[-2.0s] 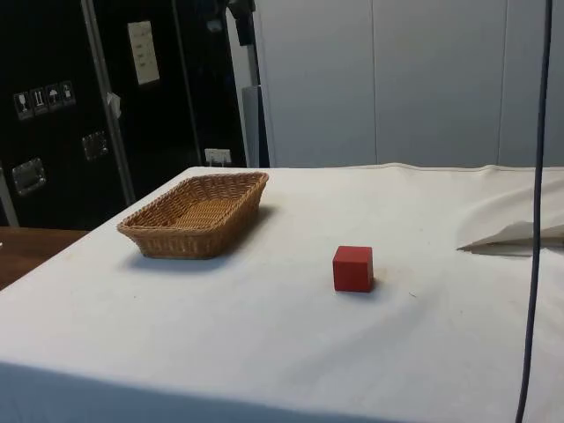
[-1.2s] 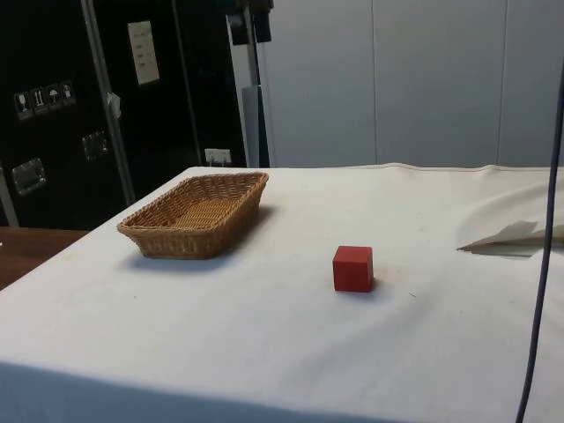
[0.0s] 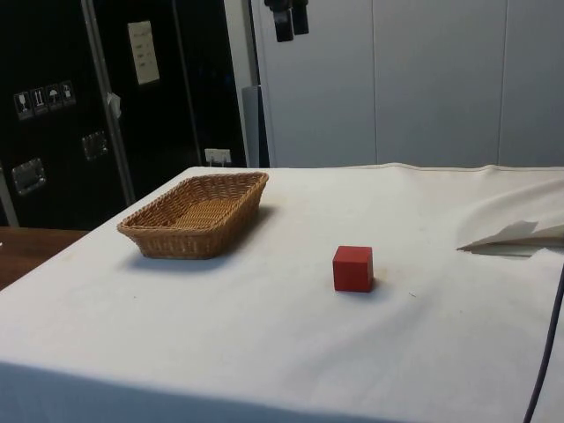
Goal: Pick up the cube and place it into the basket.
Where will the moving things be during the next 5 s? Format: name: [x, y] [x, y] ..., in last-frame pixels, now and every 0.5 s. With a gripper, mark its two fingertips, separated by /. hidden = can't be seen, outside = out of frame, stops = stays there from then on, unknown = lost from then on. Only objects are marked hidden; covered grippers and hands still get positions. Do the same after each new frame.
black robot gripper: [285, 38]/[301, 31] [311, 34]/[325, 27] [330, 33]/[341, 26] [347, 34]/[358, 27] [349, 45]/[361, 35] [348, 64]/[362, 51] [346, 89]/[362, 76] [346, 111]/[361, 98] [347, 129]/[360, 114] [347, 149]/[359, 132] [345, 177]/[357, 156]

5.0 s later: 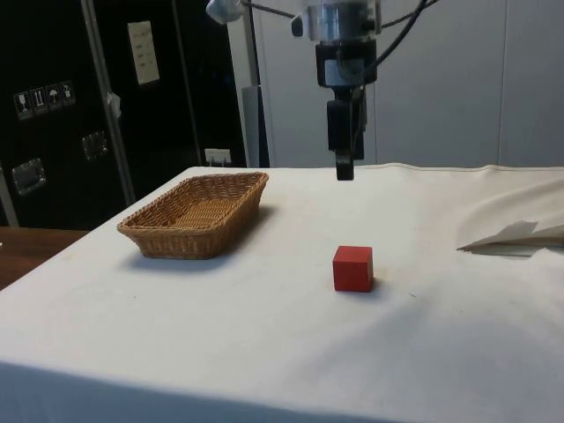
red cube: [353, 269] [353, 269] [353, 269] [353, 269] [353, 269] [353, 269] [354, 267] [352, 257] [349, 237] [346, 214] [344, 182]
black robot gripper: [345, 177]/[357, 156] [347, 204]/[359, 181] [350, 227]/[361, 203] [352, 248]/[362, 222] [352, 268]/[363, 241] [352, 279]/[363, 253] [354, 281]/[361, 259] [352, 271]/[358, 253] [349, 250]/[356, 234] [347, 226]/[353, 211] [344, 193]/[351, 179]

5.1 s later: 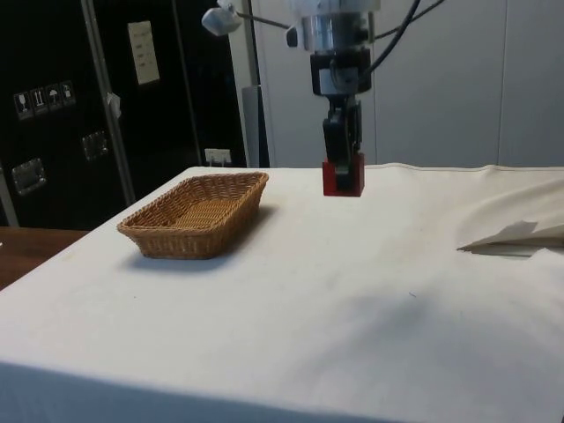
red cube: [344, 175] [341, 149] [330, 134] [314, 125] [295, 119] [277, 113] [250, 116] [226, 121] [208, 129] [199, 138] [193, 144]
black robot gripper: [344, 187]/[351, 173] [341, 160]/[348, 146] [329, 144]/[337, 132] [313, 134]/[322, 123] [293, 128]/[304, 117] [274, 122]/[285, 111] [247, 125]/[259, 114] [223, 130]/[237, 119] [204, 137]/[219, 126] [194, 147]/[209, 135] [188, 153]/[204, 140]

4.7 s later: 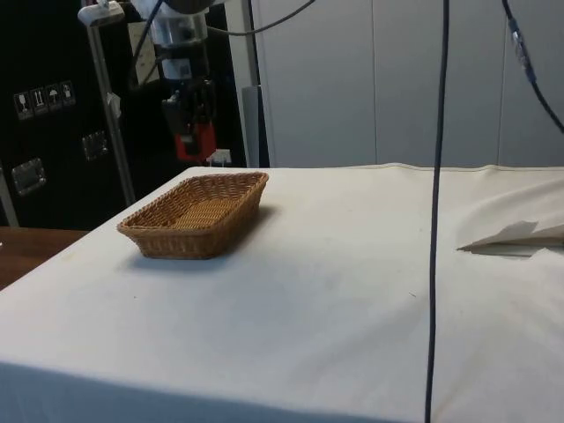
red cube: [196, 142] [191, 145] [192, 154] [192, 162] [192, 170] [195, 188] [197, 206] [197, 212] stops
black robot gripper: [191, 151]/[206, 138] [186, 155]/[202, 142] [186, 164]/[202, 150] [187, 172]/[202, 158] [187, 181]/[203, 167] [189, 199]/[205, 184] [191, 218]/[208, 202] [191, 223]/[209, 204] [187, 220]/[212, 201] [181, 203]/[207, 185] [176, 188]/[203, 171]

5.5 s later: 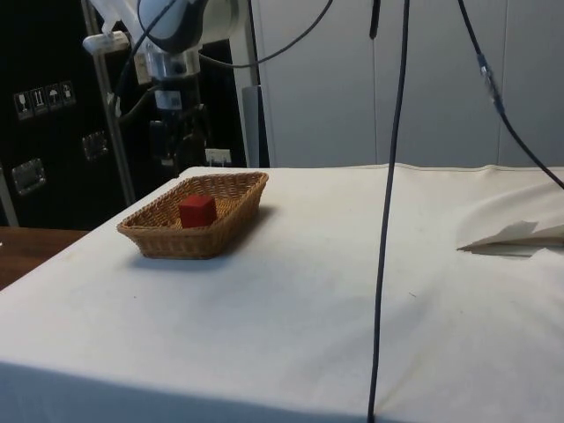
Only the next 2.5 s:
black robot gripper: [171, 174]/[199, 159] [176, 166]/[205, 152] [182, 159]/[210, 145] [188, 152]/[216, 138] [197, 146]/[224, 133] [206, 141]/[233, 128]

